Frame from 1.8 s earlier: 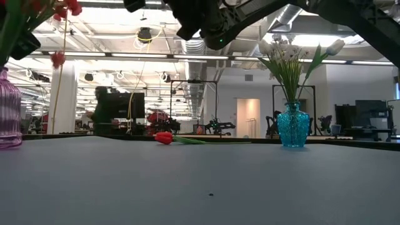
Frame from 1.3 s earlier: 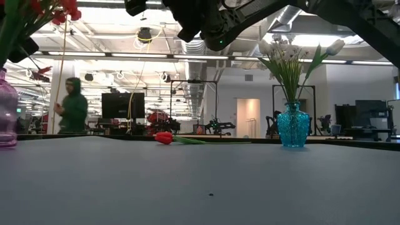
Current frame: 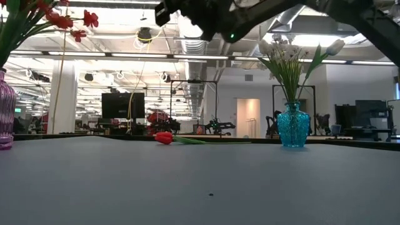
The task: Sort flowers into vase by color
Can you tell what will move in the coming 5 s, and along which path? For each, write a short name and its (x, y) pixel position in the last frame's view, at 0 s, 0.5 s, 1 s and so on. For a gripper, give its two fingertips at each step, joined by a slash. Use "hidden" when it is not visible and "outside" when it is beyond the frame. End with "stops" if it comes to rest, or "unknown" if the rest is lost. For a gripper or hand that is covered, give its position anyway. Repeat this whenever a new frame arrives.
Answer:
red tulip: (191, 140) (191, 140) (191, 140) (191, 140) (192, 140) (191, 126) (178, 54) (169, 17) (152, 11) (143, 9) (144, 8)
robot's right gripper: outside (162, 34)/(163, 37) (182, 117)/(182, 117) (215, 141)/(214, 139) (224, 152)/(222, 151) (220, 136)/(220, 136) (194, 67)/(194, 67) outside outside outside outside

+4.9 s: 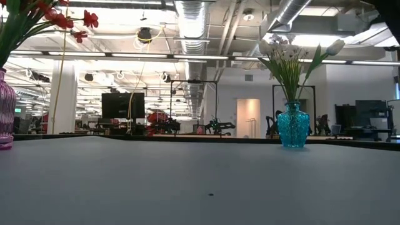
red tulip: (143, 7) (145, 8) (147, 9) (149, 10) (151, 12) (150, 12) (149, 10) (146, 7) (144, 4) hidden hidden

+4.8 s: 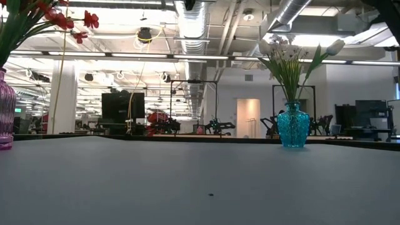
red tulip: hidden hidden hidden hidden hidden hidden hidden hidden (29, 19) (26, 24) (24, 27)
robot's left gripper: outside outside outside outside outside outside outside outside outside outside (14, 5)/outside

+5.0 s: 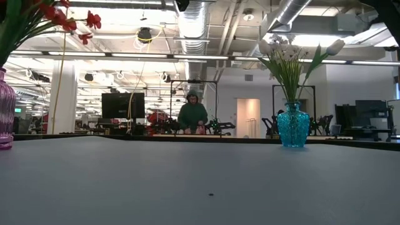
robot's left gripper: (14, 5)/outside outside (11, 12)/(4, 2) (16, 19)/(12, 10) (19, 30)/(18, 22) (31, 27)/(29, 19) (28, 22)/(28, 21) (18, 18)/(18, 18) (13, 20)/(13, 20) (19, 37)/(19, 36) (14, 32)/(7, 20)

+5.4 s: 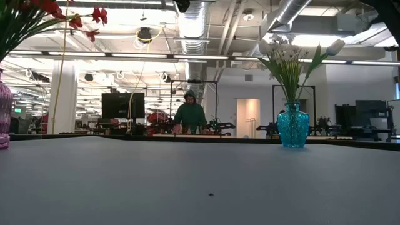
red tulip: (26, 30) (26, 30) (30, 30) (37, 32) (42, 35) (46, 39) (47, 40) (33, 34) (26, 36) stops
red blossom sprig: (53, 26) (52, 26) (52, 25) (54, 25) (55, 24) (55, 24) (55, 24) (54, 23) (44, 21) stops
robot's left gripper: outside (25, 50)/(25, 48) (53, 43)/(57, 47) (77, 49)/(80, 52) (113, 70)/(117, 70) (123, 75)/(125, 72) (124, 83)/(125, 79) (121, 92)/(122, 88) (120, 92)/(121, 88) (110, 94)/(112, 91) (110, 92)/(112, 88)
robot's right gripper: outside outside/(163, 8) (177, 21)/(175, 28) (204, 9)/(203, 13) (234, 22)/(234, 22) (224, 47)/(223, 47) (241, 69)/(241, 69) (261, 86)/(261, 86) (259, 93)/(259, 94) (276, 101)/(276, 102) (289, 89)/(289, 89)

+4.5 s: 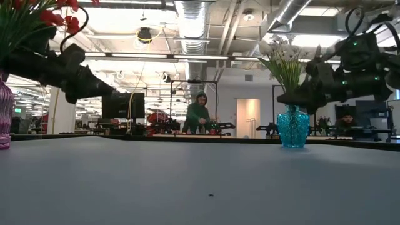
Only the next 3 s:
robot's right gripper: (276, 101)/(276, 102) (289, 89)/(289, 89) (296, 84)/(295, 84) stops

